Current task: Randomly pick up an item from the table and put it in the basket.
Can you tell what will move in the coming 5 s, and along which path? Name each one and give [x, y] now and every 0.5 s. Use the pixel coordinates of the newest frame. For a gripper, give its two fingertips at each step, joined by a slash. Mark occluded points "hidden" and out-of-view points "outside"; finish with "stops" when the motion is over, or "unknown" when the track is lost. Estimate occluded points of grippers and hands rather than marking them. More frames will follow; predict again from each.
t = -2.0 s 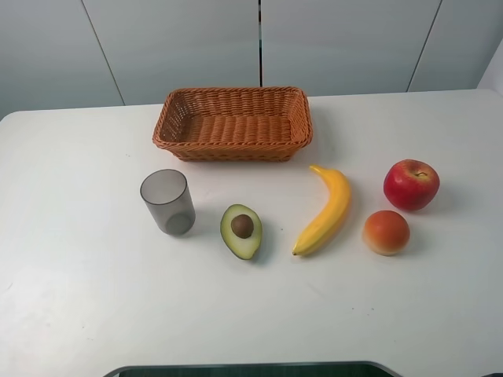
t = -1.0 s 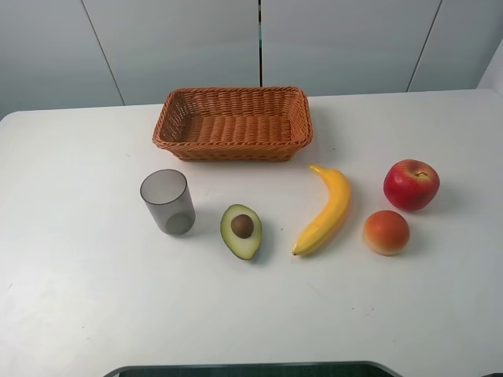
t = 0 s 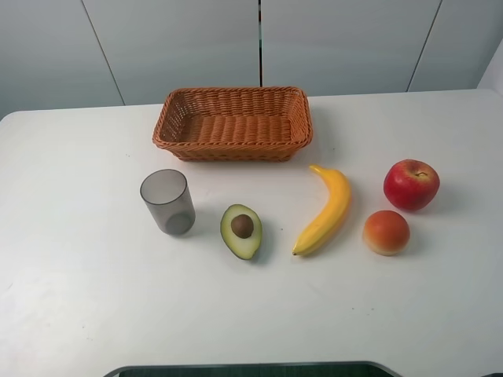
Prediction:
black robot gripper: outside outside outside outside [307, 199]/[374, 155] [236, 236]/[315, 189] [196, 247]/[282, 206] [198, 232]/[281, 204] [207, 241]/[285, 215] [217, 245]/[280, 223] [226, 244]/[269, 228]

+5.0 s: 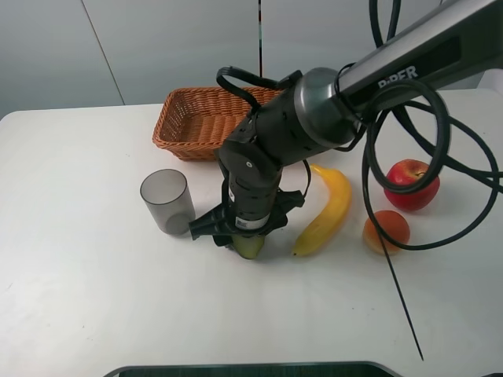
halved avocado with pit: [246, 232] [257, 220] [268, 142] [258, 116] [248, 108] [240, 125] [242, 133] [247, 134] stops
black robot gripper: [227, 244]/[268, 229] [238, 234]/[277, 216] [251, 156]/[282, 134] [250, 133]/[264, 110] [248, 124]/[252, 102] [248, 137]/[248, 116] [255, 133]/[249, 113] [264, 129]/[252, 108] [308, 141]/[295, 114] [369, 153]/[362, 120] outside

